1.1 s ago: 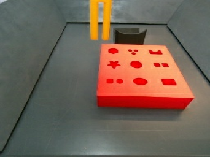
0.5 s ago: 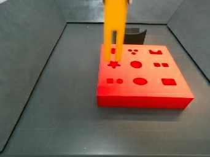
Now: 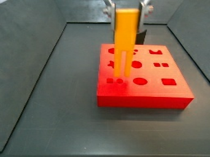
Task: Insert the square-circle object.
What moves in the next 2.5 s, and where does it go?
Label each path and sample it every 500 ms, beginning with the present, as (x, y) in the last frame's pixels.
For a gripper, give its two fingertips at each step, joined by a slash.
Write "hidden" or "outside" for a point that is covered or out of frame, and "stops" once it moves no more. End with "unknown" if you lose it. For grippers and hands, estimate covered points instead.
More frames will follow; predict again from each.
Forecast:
orange square-circle peg: (125, 41) (125, 48) (114, 50) (113, 52) (115, 56) (112, 61)
gripper: (135, 27)/(115, 27) (134, 36)/(115, 36) (121, 38)/(102, 38) (122, 38)/(103, 39) (124, 44)/(105, 44) (121, 55)/(103, 54)

